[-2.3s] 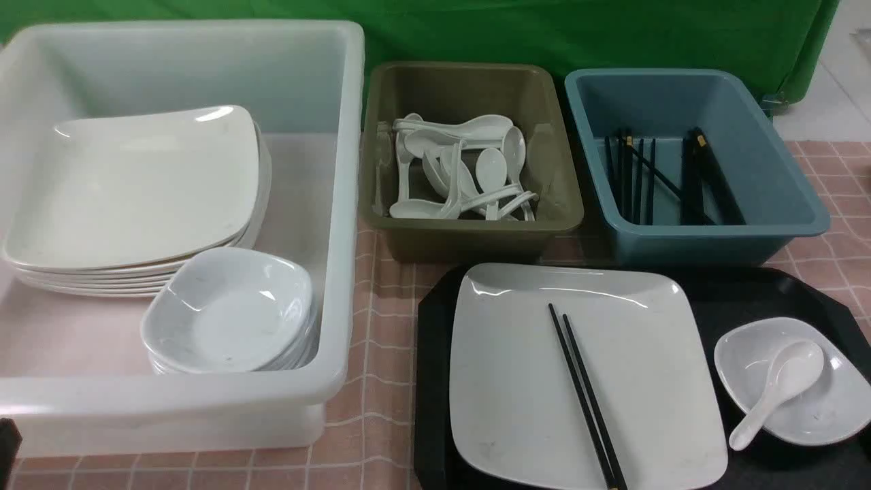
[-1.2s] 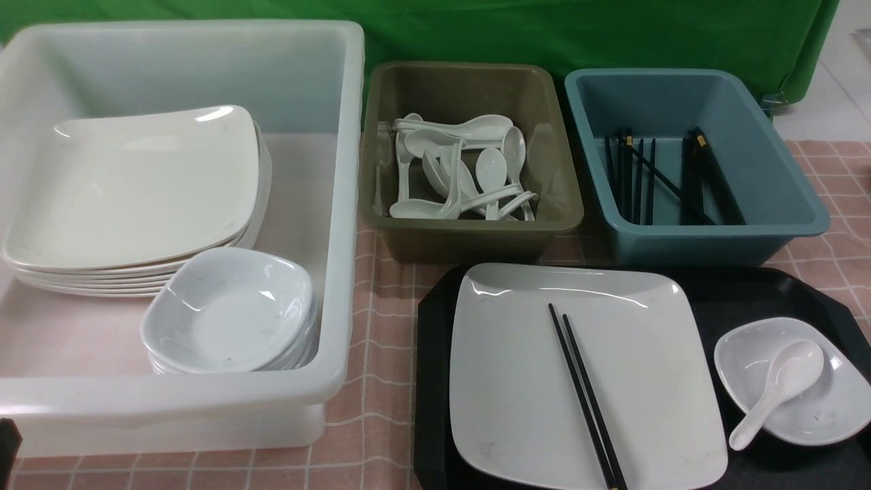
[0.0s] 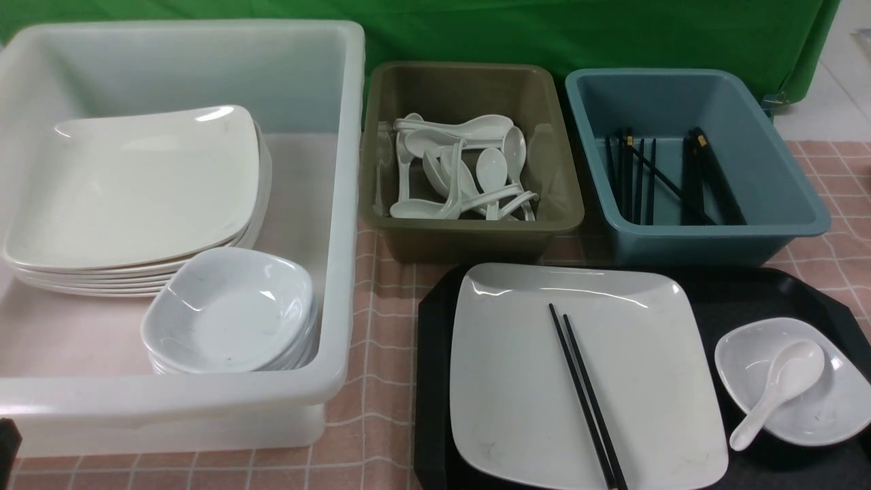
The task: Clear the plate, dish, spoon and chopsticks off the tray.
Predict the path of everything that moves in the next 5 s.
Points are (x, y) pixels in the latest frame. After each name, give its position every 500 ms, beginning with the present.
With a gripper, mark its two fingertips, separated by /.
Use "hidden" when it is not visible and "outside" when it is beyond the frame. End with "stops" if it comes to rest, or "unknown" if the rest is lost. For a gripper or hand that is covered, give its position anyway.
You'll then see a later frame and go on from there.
white soup spoon: (781, 389) (781, 389) (781, 389) (781, 389) (781, 391) (779, 394) (781, 268) (590, 102) (486, 136) (445, 188) (445, 188)
robot's right gripper: outside outside (800, 376)/(840, 382) (767, 350)/(834, 379) (755, 353)/(814, 380) (760, 356)/(800, 375) (789, 263)/(832, 278) outside/(633, 4) (490, 68)/(533, 73) (573, 94)/(583, 92) (638, 367)/(662, 360)

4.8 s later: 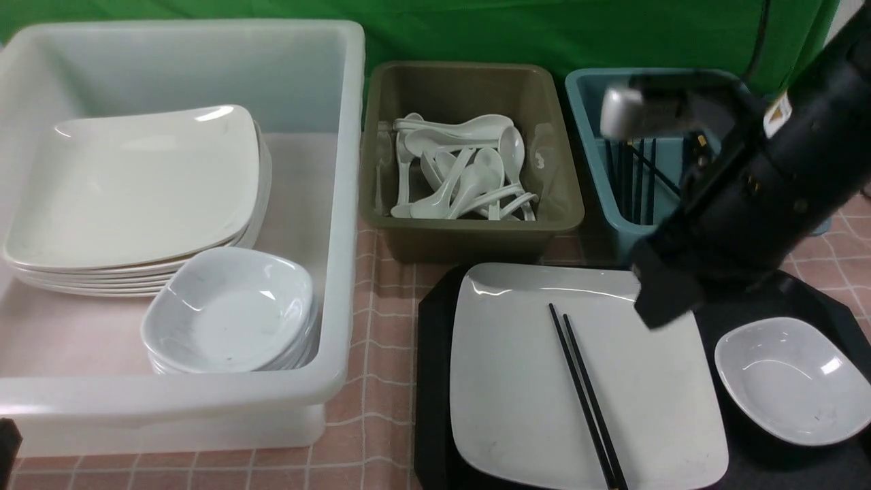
pair of black chopsticks: (588, 400) (588, 400) (589, 402) (591, 405) (592, 407) (648, 270) (739, 57) (687, 78) (649, 178) stops
robot's right gripper: (641, 258)/(645, 257) (582, 391)/(633, 370) (568, 422)/(618, 399) (579, 411)/(599, 402) (594, 410)/(610, 402) (639, 263)/(657, 254) outside/(757, 2) (673, 65)/(696, 69) (719, 58)/(739, 64) outside outside

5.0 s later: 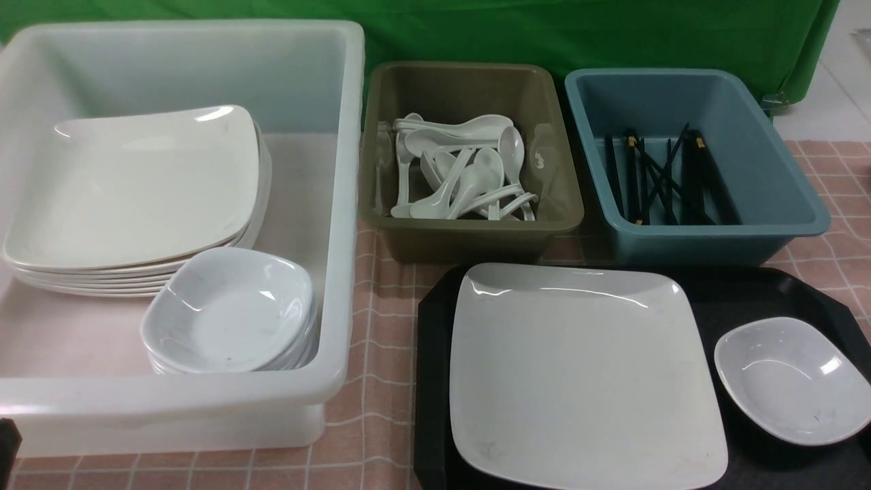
small white dish: (793, 381) (793, 381) (793, 381) (793, 381) (793, 381) (798, 376) (811, 364) (824, 352) (567, 251) (316, 240) (202, 290)
robot's left gripper: (1, 430)/(6, 430) outside/(4, 430) (7, 393)/(6, 390) outside (235, 293)/(237, 292) (223, 297)/(226, 297) (213, 285)/(216, 285) (211, 289)/(214, 289) (125, 166)/(129, 166) (33, 99)/(37, 98) (36, 107)/(40, 106)
robot's right gripper: outside outside outside outside outside (861, 438)/outside (738, 414)/(781, 378) (756, 356)/(764, 349) (589, 176)/(595, 169) (206, 254)/(211, 245) (207, 306)/(226, 259)

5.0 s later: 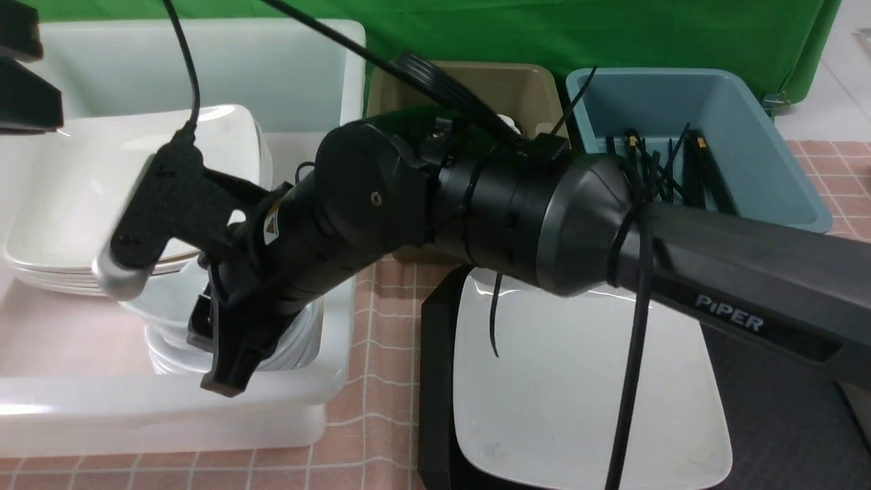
small white dish: (199, 289) (229, 306) stops
large white square plate: (588, 377) (588, 377) (588, 377) (588, 377) (588, 377) (588, 377) (594, 376) (605, 374) (617, 372) (641, 372) (678, 373)
robot's left gripper: (35, 107)/(39, 106) (41, 106)/(45, 105) (172, 113)/(175, 111) (427, 349)/(455, 349) (478, 467)/(530, 473) (476, 469)/(524, 473) outside (552, 482)/(600, 479) (463, 438)/(510, 448) (502, 434)/(546, 438) (555, 438)/(589, 435)
robot's right gripper: (208, 304)/(225, 261) (257, 270)/(277, 220) outside outside outside outside outside stops

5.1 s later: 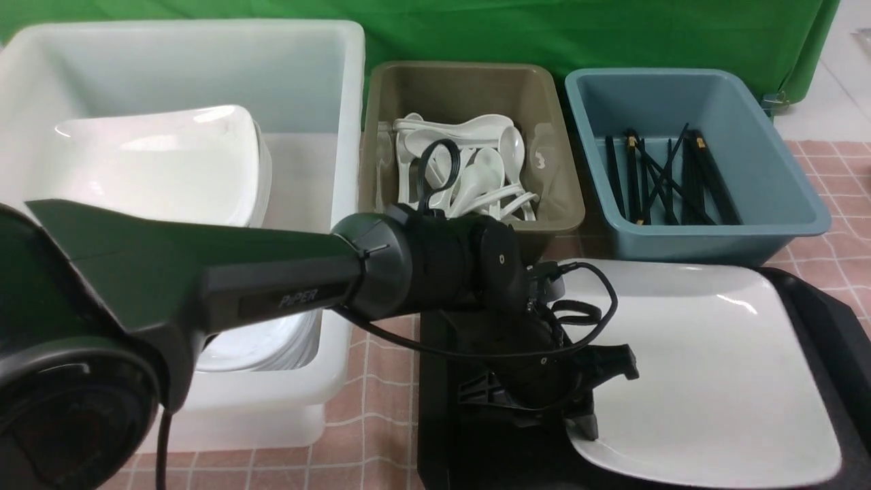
large white square plate: (687, 373) (719, 362) (751, 351) (517, 120) (120, 57) (118, 146) (116, 158) (126, 174) (133, 184) stops
robot's left gripper: (572, 437)/(589, 435) (603, 398)/(607, 398) (629, 330)/(633, 329) (347, 66)/(350, 64) outside outside outside outside (106, 147)/(108, 146) (201, 162)/(202, 162) (179, 124)/(179, 124)

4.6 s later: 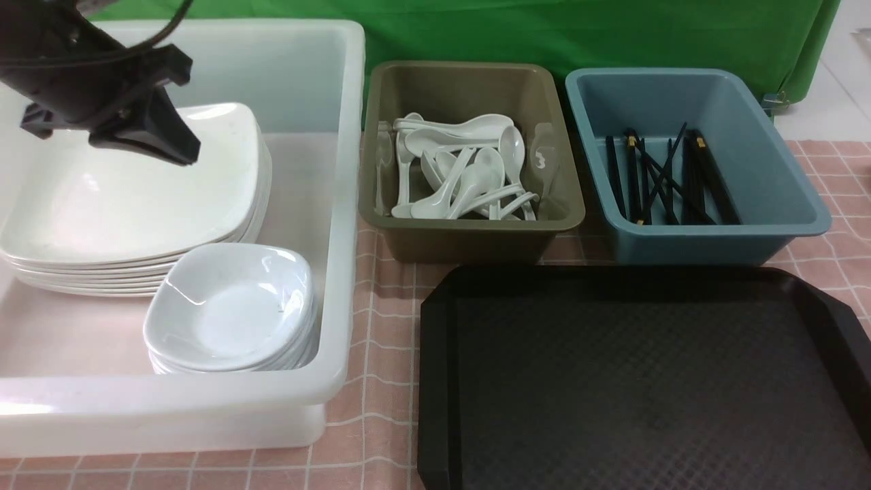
robot's left gripper: (197, 156)/(197, 156) (174, 124)/(175, 124) (161, 131)/(161, 131) (145, 117)/(146, 117) (140, 104)/(141, 104) (138, 105)/(138, 105) (138, 105)/(139, 105) (183, 79)/(183, 79) (152, 176)/(153, 176) (62, 394)/(63, 394) outside
robot's right gripper: outside outside outside outside (824, 469)/(833, 450) outside outside outside outside stops

